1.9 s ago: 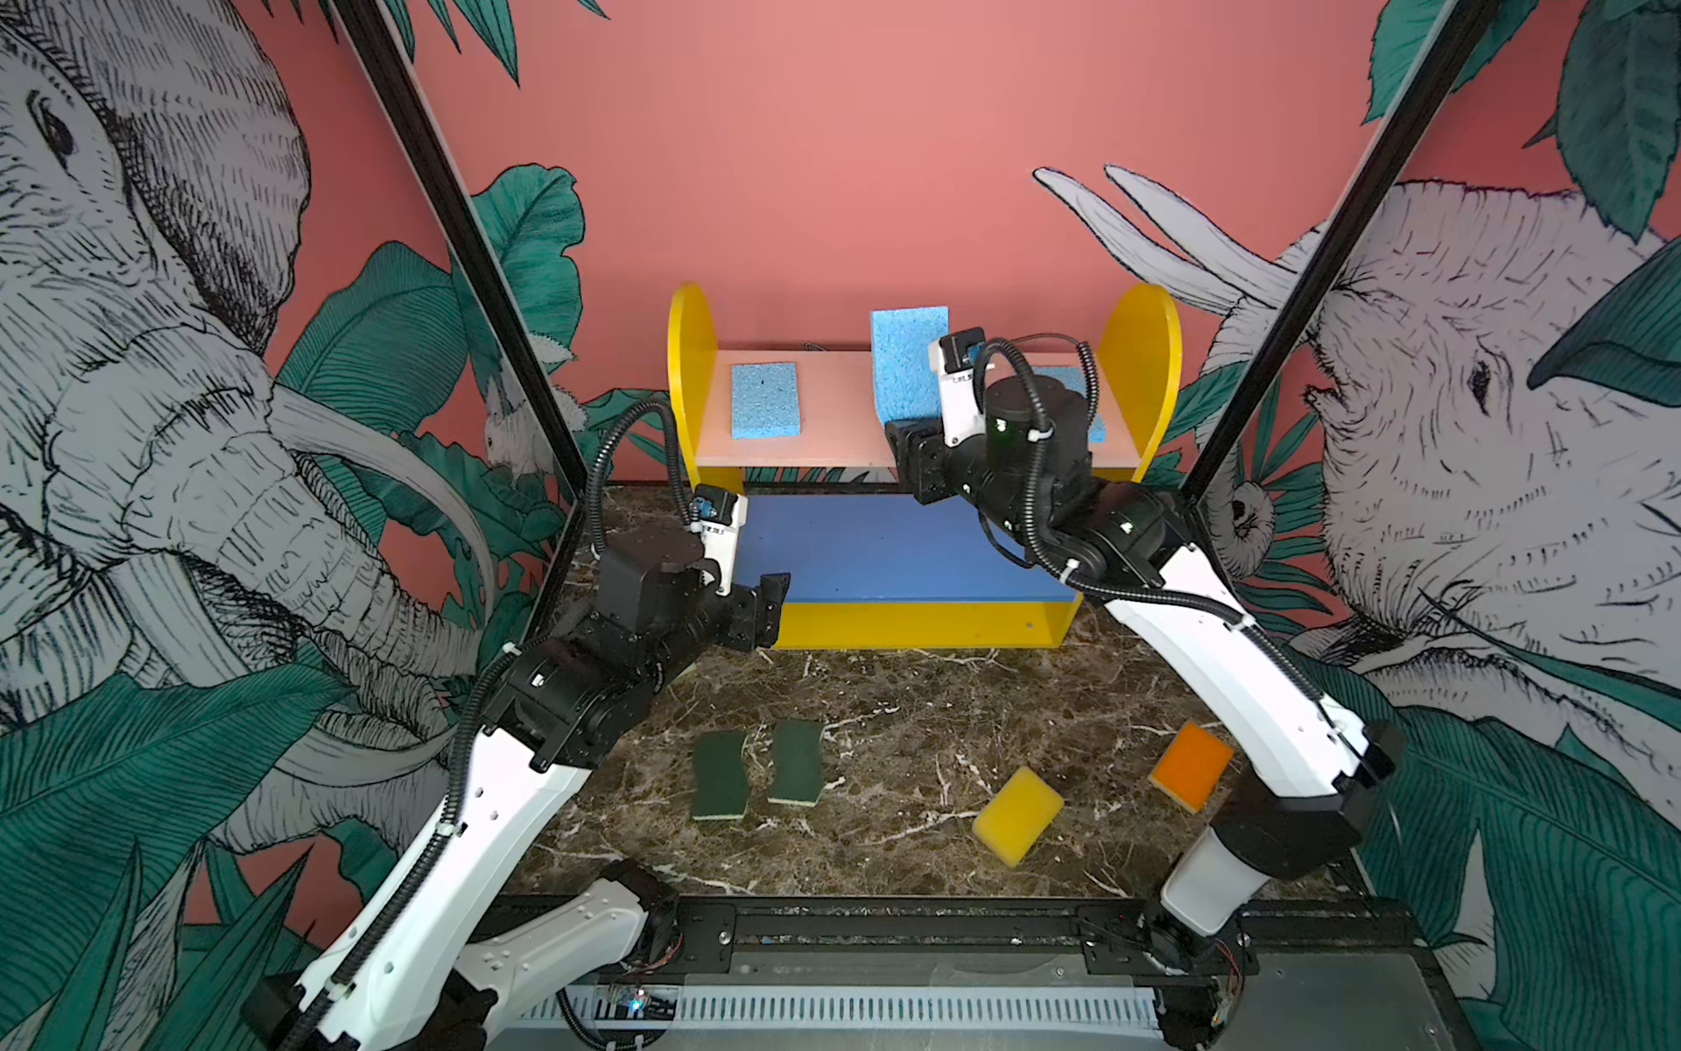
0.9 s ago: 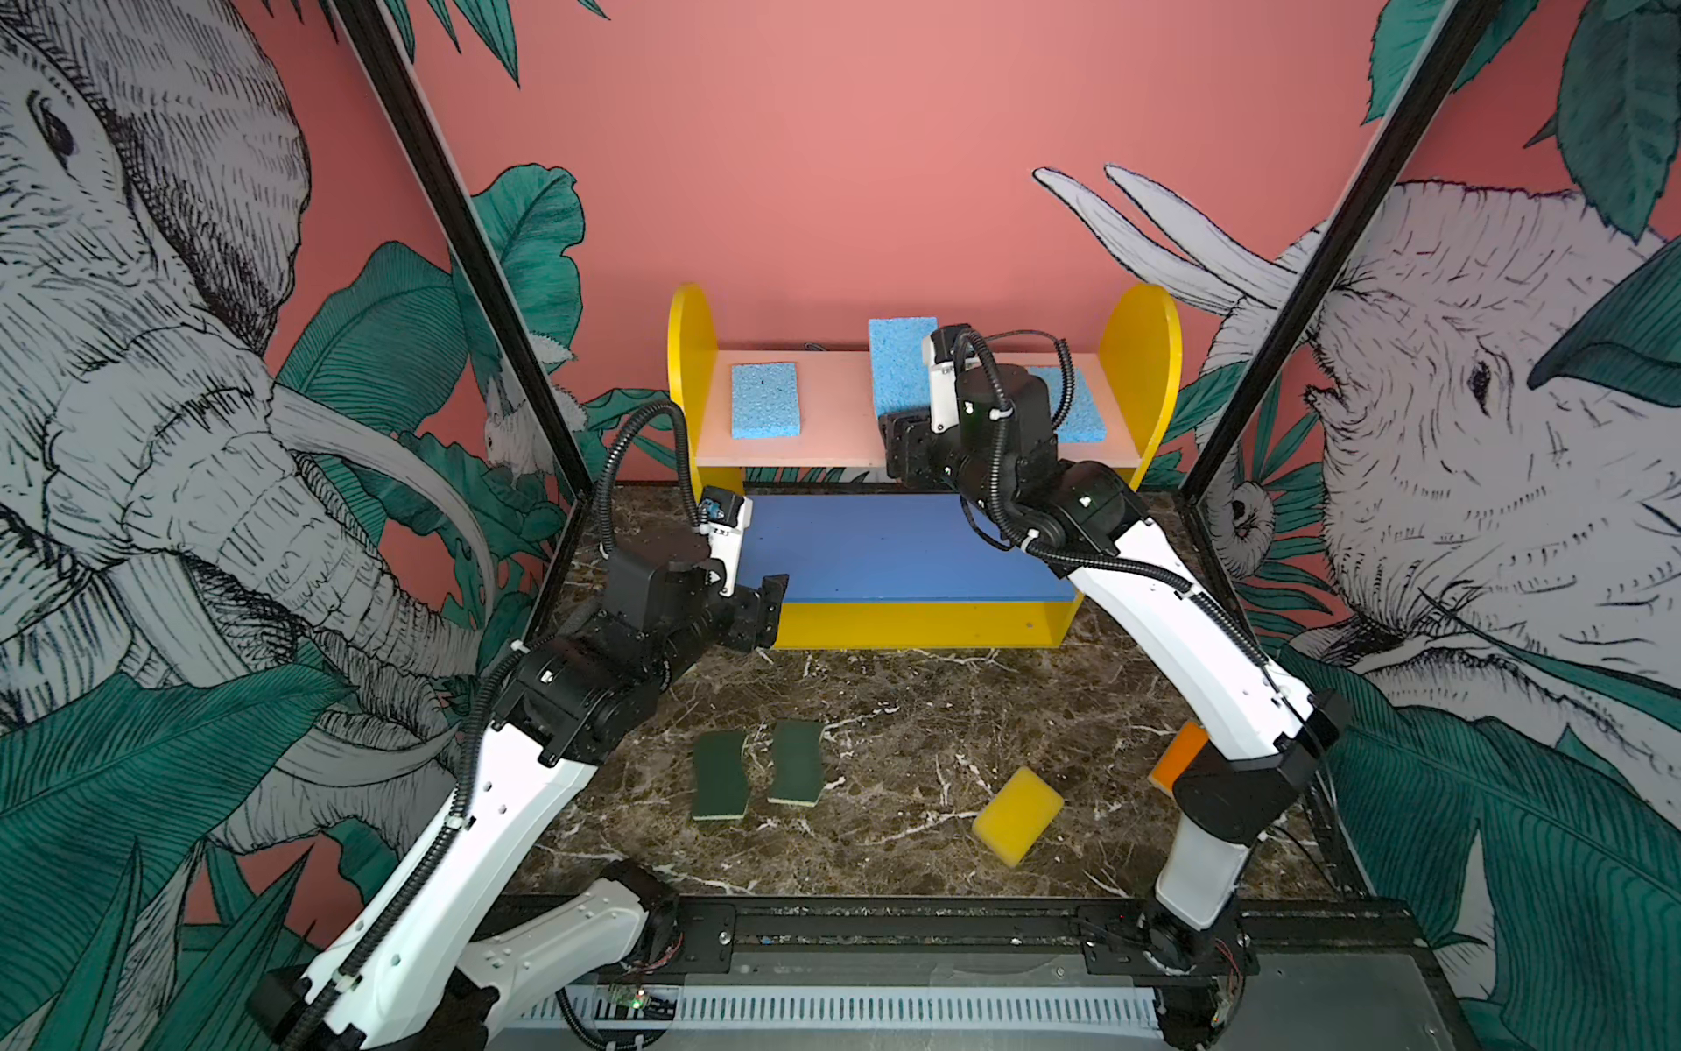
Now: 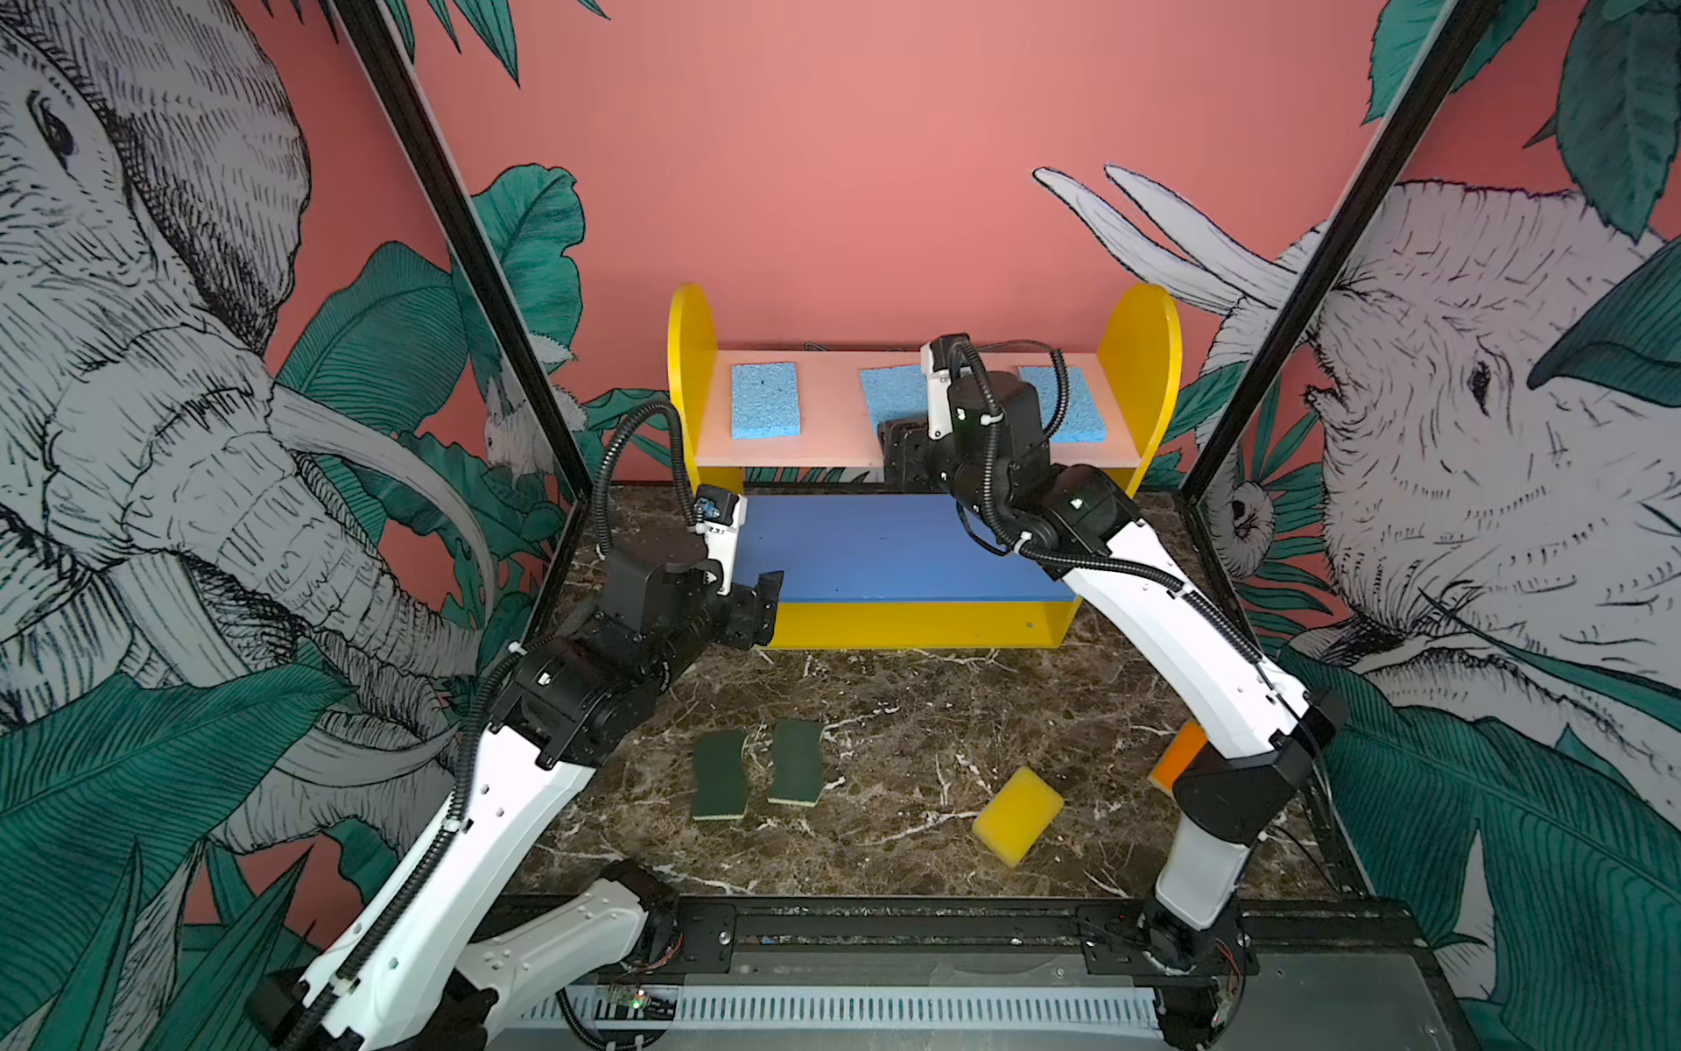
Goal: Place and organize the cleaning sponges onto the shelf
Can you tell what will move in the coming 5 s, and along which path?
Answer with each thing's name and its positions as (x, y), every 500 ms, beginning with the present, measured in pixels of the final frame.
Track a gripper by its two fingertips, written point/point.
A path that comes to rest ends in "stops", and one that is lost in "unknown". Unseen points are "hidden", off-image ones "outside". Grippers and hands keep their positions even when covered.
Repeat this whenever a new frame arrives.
left gripper: (733, 581)/(780, 575) (729, 583)/(776, 577) (724, 585)/(773, 580) (722, 586)/(770, 581) (722, 586)/(770, 581) (722, 586)/(770, 581) (722, 586)/(771, 581) (722, 586)/(772, 581) (724, 582)/(774, 577) (733, 565)/(780, 560) (812, 476)/(859, 476)
right gripper: (880, 426)/(932, 420) (874, 426)/(932, 420) (872, 426)/(932, 420) (874, 430)/(934, 424) (908, 433)/(962, 428) (921, 438)/(973, 432) (910, 441)/(963, 436) (897, 442)/(949, 437) (891, 441)/(943, 436) (893, 465)/(946, 460) (974, 489)/(1024, 489)

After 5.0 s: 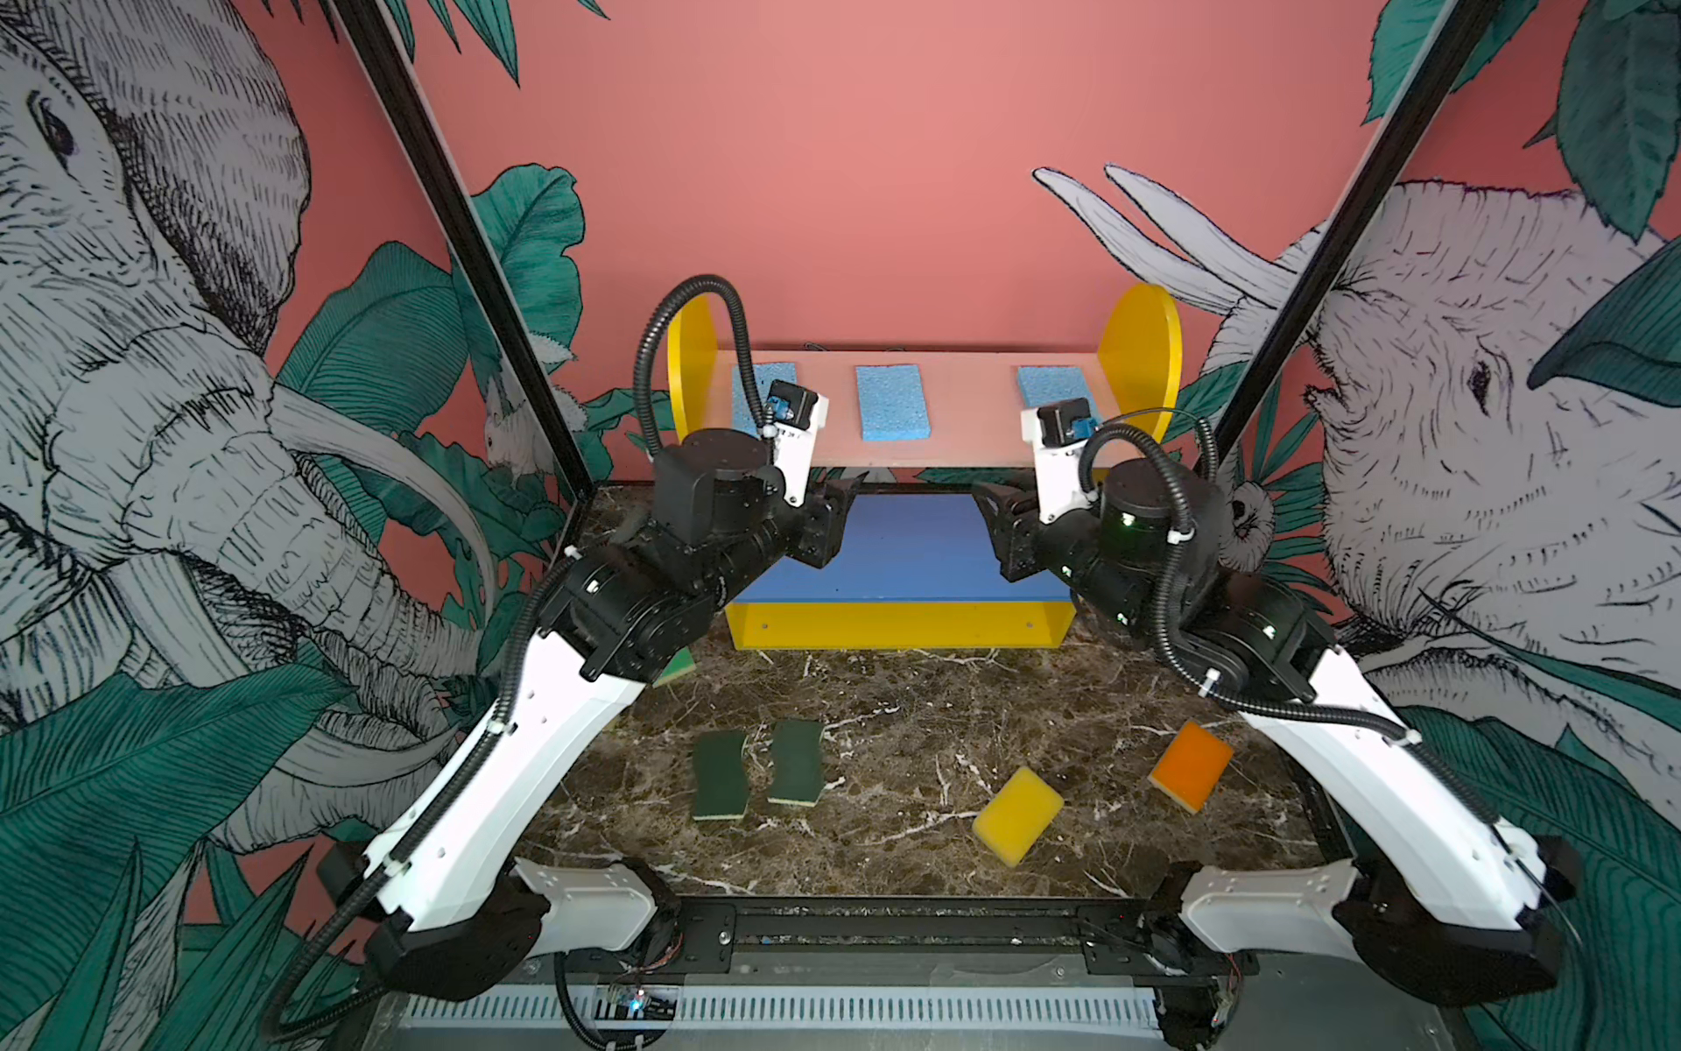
left gripper: (812, 476)/(859, 476) (867, 391)/(911, 391) (869, 394)/(911, 394) (842, 381)/(881, 376) (857, 380)/(896, 375) (863, 377)/(902, 372) (873, 376)/(912, 370) (884, 381)/(923, 377) (901, 394)/(940, 394) (822, 402)/(867, 399) (754, 499)/(796, 497)
right gripper: (974, 489)/(1024, 489) (1032, 507)/(1080, 499) (1056, 515)/(1098, 502) (1043, 515)/(1087, 501) (1047, 514)/(1089, 499) (1054, 512)/(1094, 499) (1058, 512)/(1097, 499) (1060, 512)/(1099, 499) (1056, 512)/(1095, 499) (1038, 478)/(1077, 465) (959, 481)/(1006, 470)

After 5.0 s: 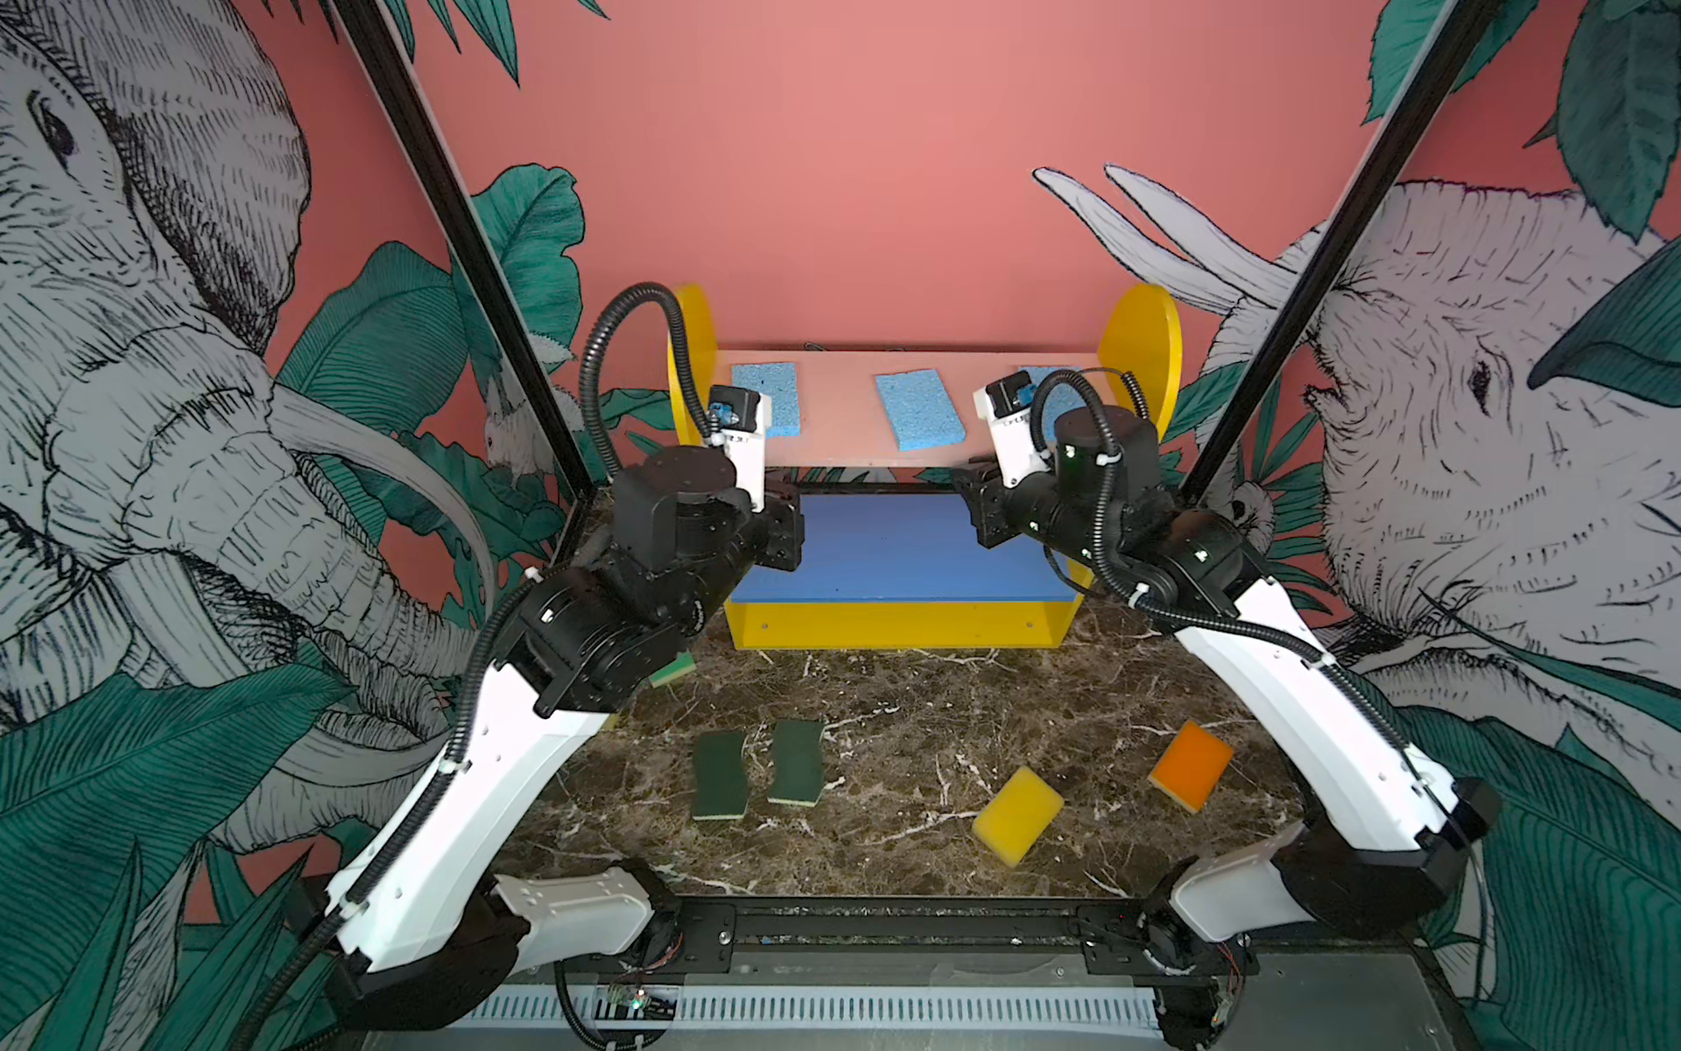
left gripper: (754, 499)/(796, 497) (722, 514)/(764, 509) (720, 510)/(762, 504) (720, 509)/(762, 504) (723, 507)/(765, 502) (725, 508)/(767, 502) (722, 511)/(764, 506) (699, 530)/(742, 528) (684, 606)/(732, 606) (677, 677)/(726, 677) (682, 730)/(738, 730)
right gripper: (959, 481)/(1006, 470) (932, 451)/(979, 441) (930, 444)/(977, 434) (920, 440)/(968, 430) (912, 436)/(960, 425) (903, 434)/(950, 424) (894, 439)/(942, 429) (939, 475)/(988, 467) (966, 584)/(1011, 572) (1004, 669)/(1029, 645) (998, 692)/(1017, 665)

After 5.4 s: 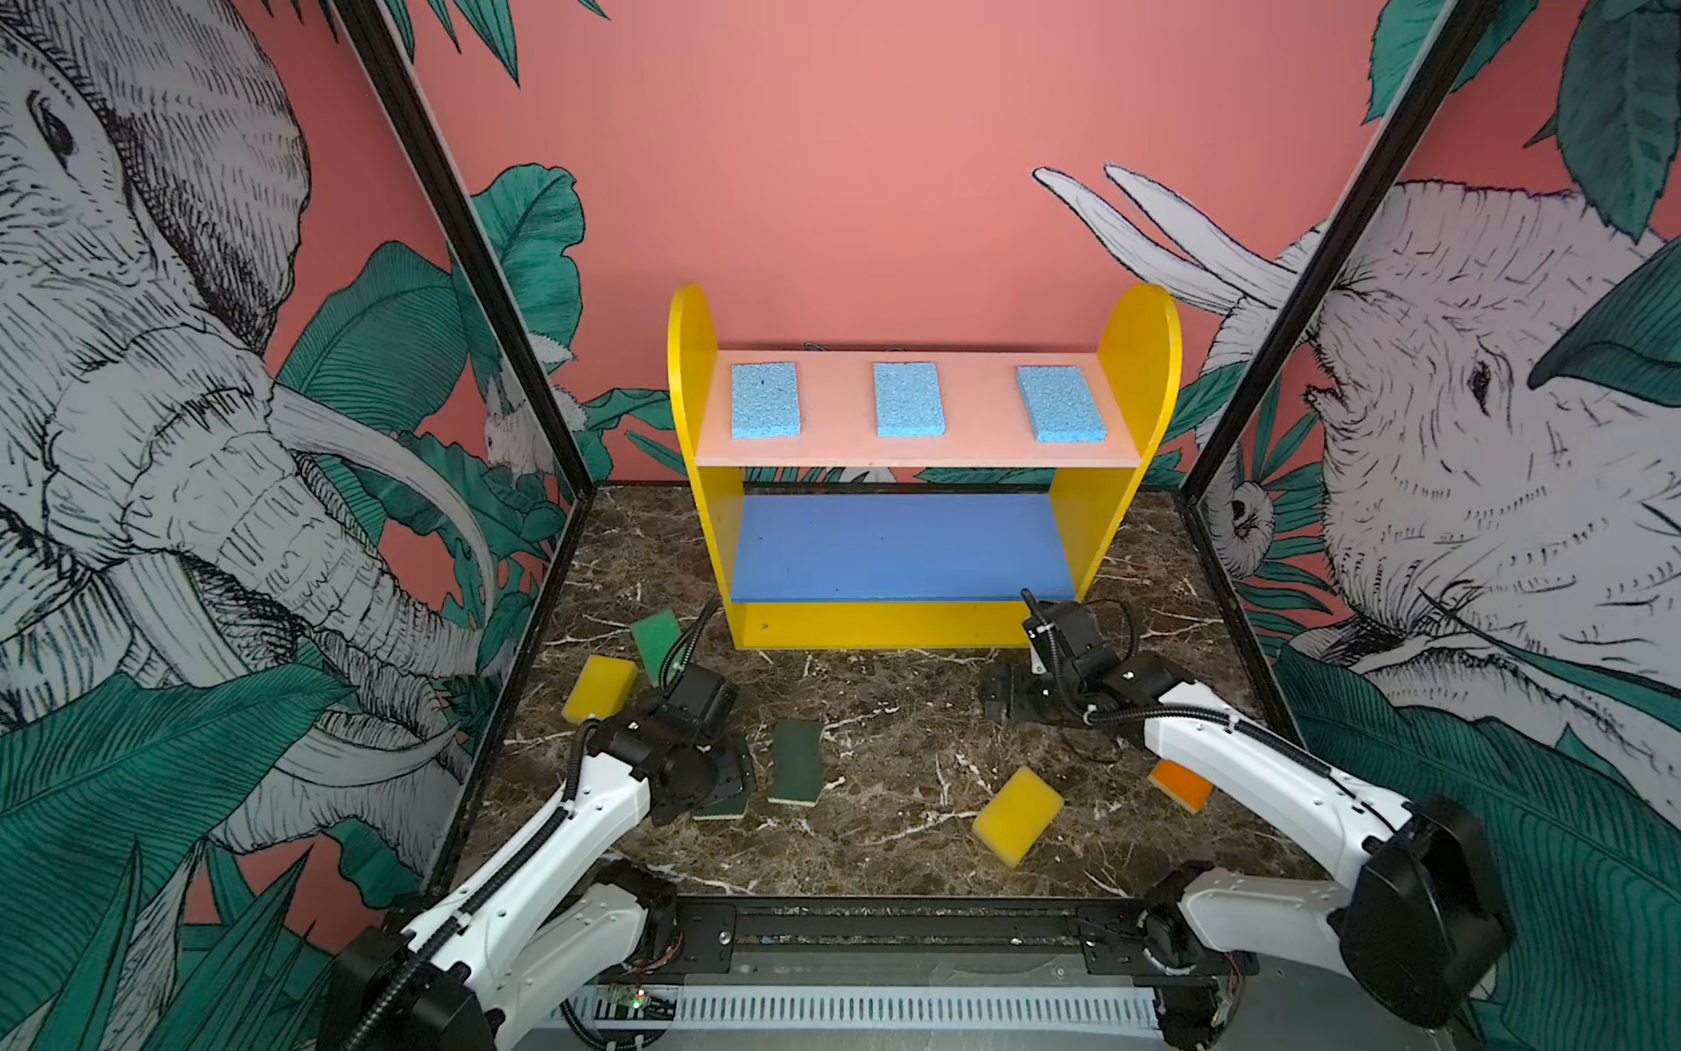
dark green scouring sponge: (720, 775) (720, 775) (720, 775) (720, 775) hidden hidden (791, 691) (796, 630) (800, 579) (794, 571) (788, 563)
left gripper: (688, 770)/(751, 770) (688, 780)/(749, 780) (693, 783)/(759, 788) (696, 780)/(751, 786) (698, 775)/(753, 780) (722, 751)/(776, 756) (762, 715)/(814, 720) (769, 653)/(823, 657) (773, 603)/(829, 605) (766, 595)/(822, 597) (759, 587)/(815, 590)

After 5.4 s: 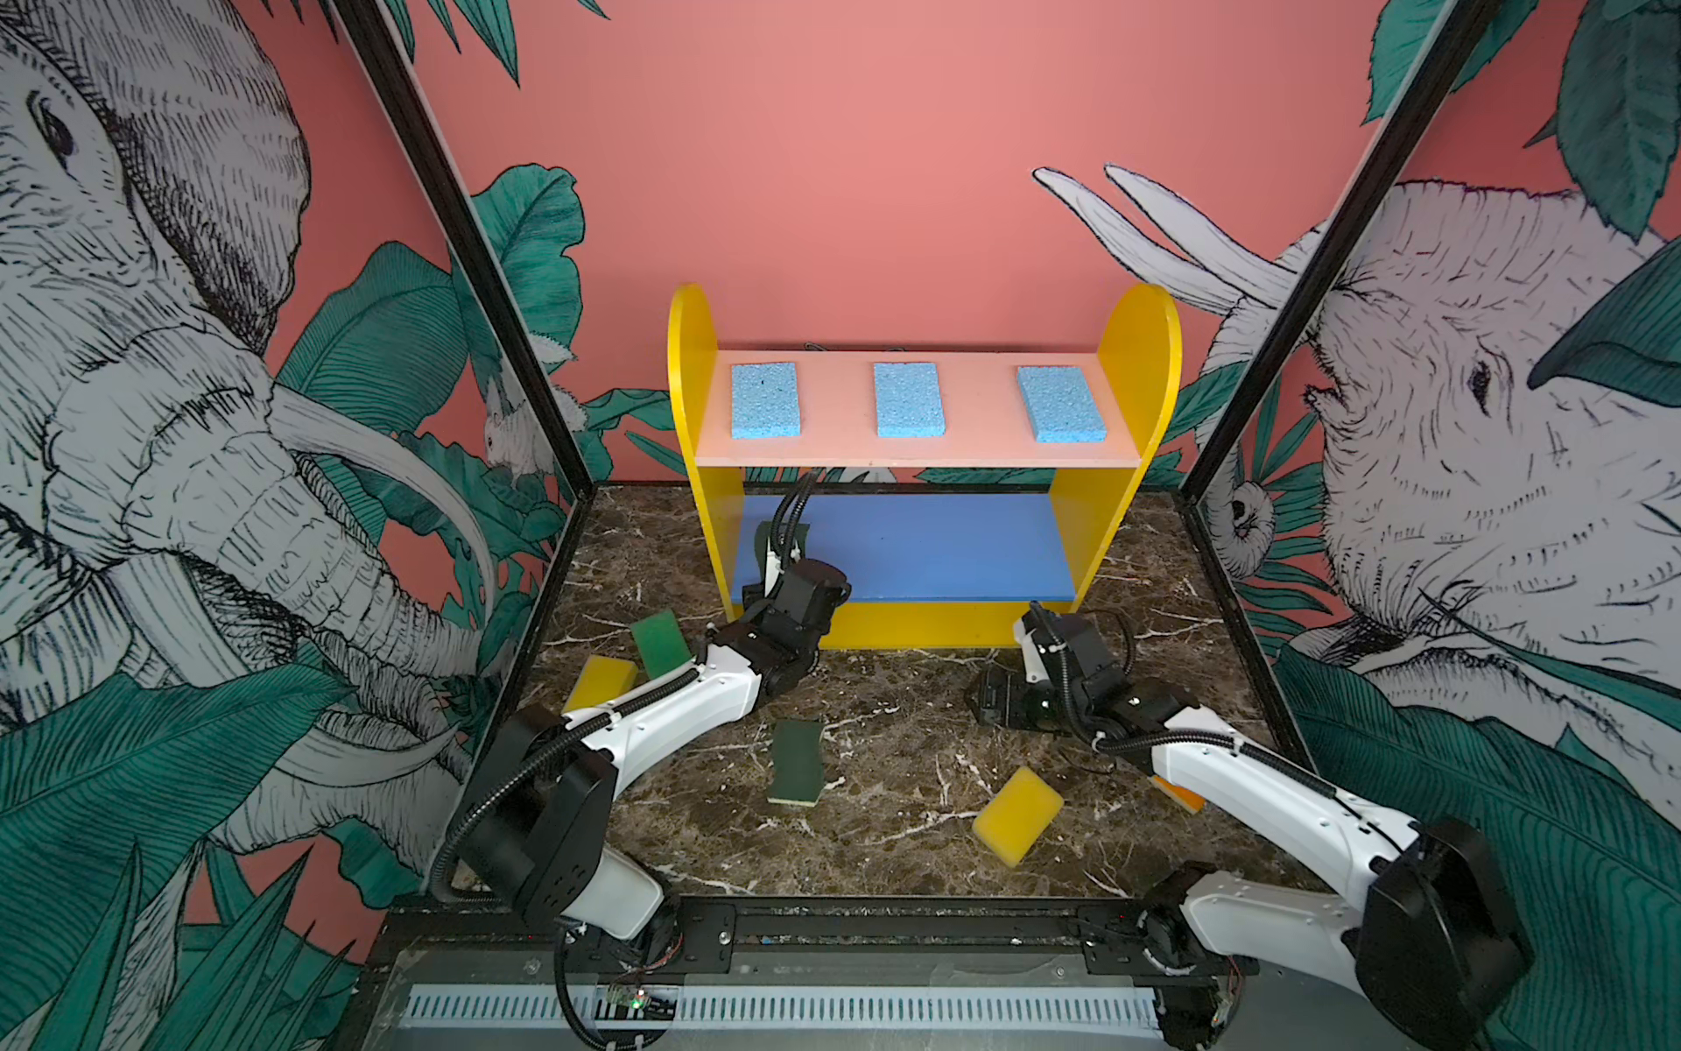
left gripper: (754, 581)/(809, 583) (753, 577)/(808, 579) (751, 574)/(807, 574) (747, 571)/(809, 573) (740, 569)/(811, 572) (733, 585)/(804, 588) (717, 631)/(782, 633) (668, 675)/(732, 678) (652, 685)/(715, 688) (645, 692)/(708, 694) (640, 695)/(703, 698)
right gripper: (969, 707)/(988, 675) (967, 708)/(985, 676) (964, 709)/(983, 678) (959, 709)/(978, 678) (954, 706)/(972, 675) (937, 688)/(957, 659) (899, 650)/(924, 628) (850, 605)/(882, 592) (813, 580)/(847, 569) (799, 585)/(833, 571) (793, 581)/(827, 568)

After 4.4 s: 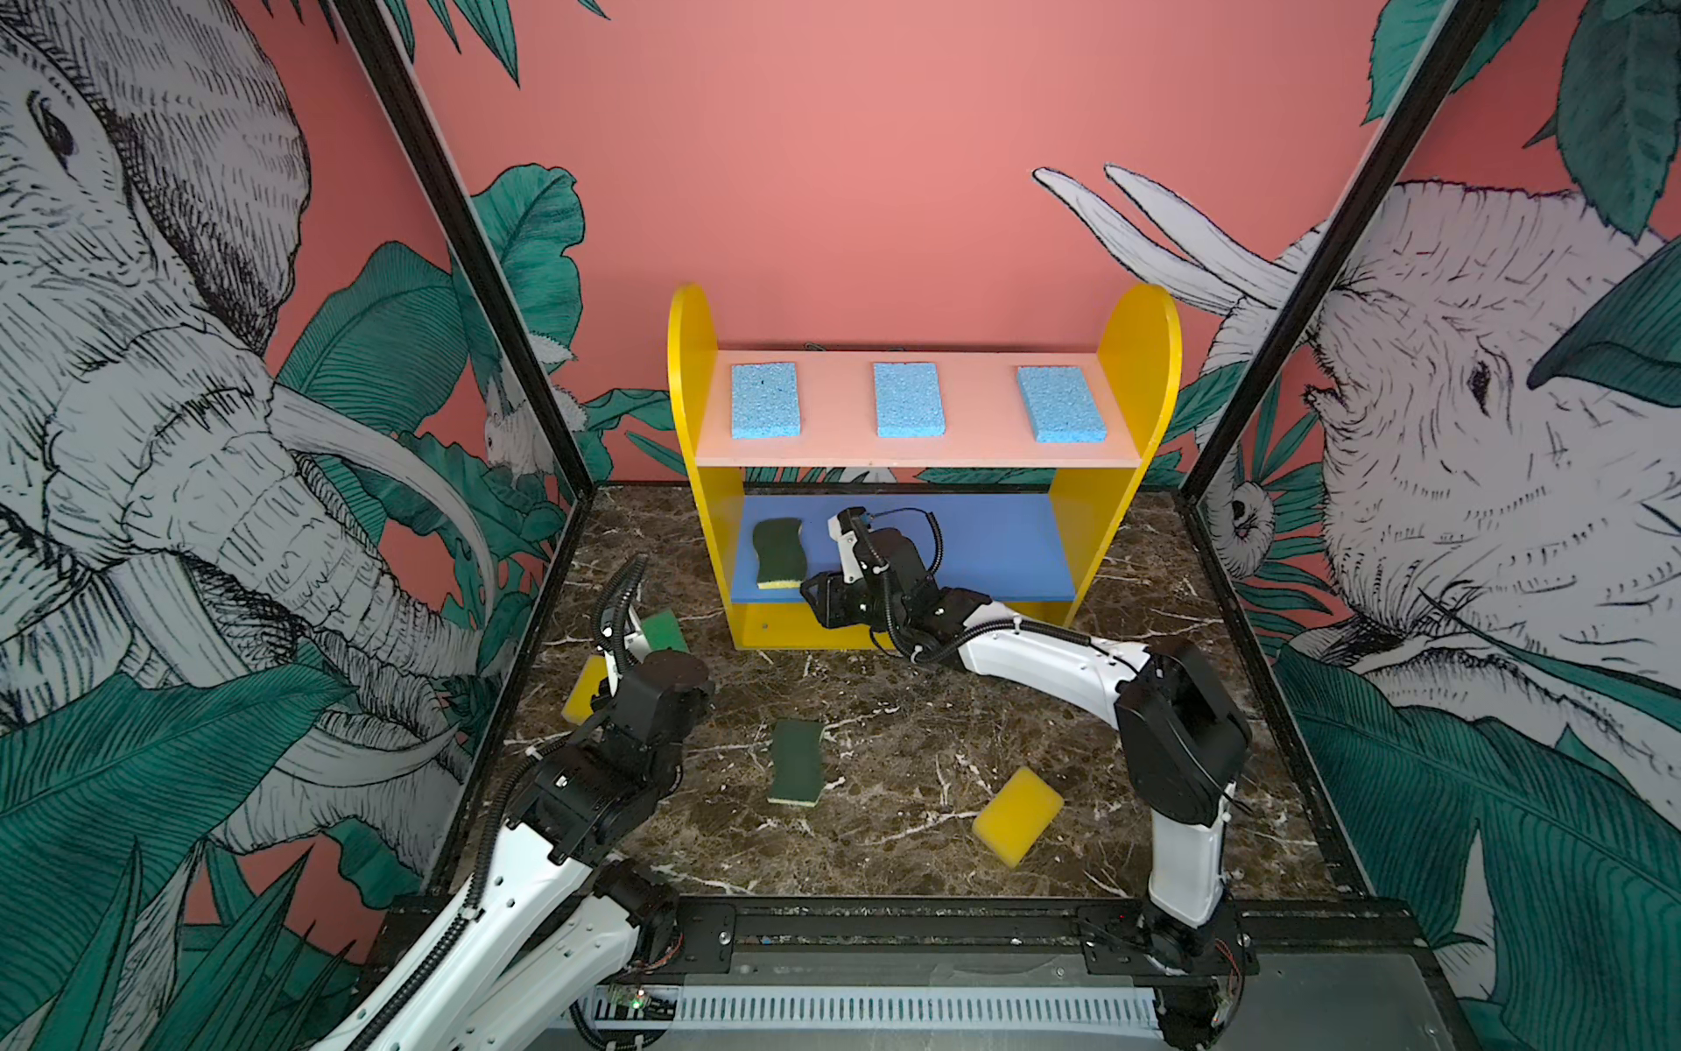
left gripper: (646, 691)/(709, 694) (641, 694)/(704, 696) (636, 699)/(699, 701) (643, 693)/(706, 695) (651, 686)/(714, 689) (658, 680)/(721, 683) (671, 679)/(733, 683) (687, 681)/(747, 687) (703, 685)/(761, 693) (714, 696)/(772, 704) (725, 688)/(783, 696)
right gripper: (801, 586)/(835, 573) (793, 581)/(827, 568) (791, 583)/(825, 570) (784, 589)/(819, 576) (791, 598)/(825, 586) (836, 631)/(870, 620) (889, 671)/(922, 657) (940, 703)/(971, 682) (985, 735)/(1015, 709) (987, 769)/(1022, 742) (977, 786)/(1014, 759)

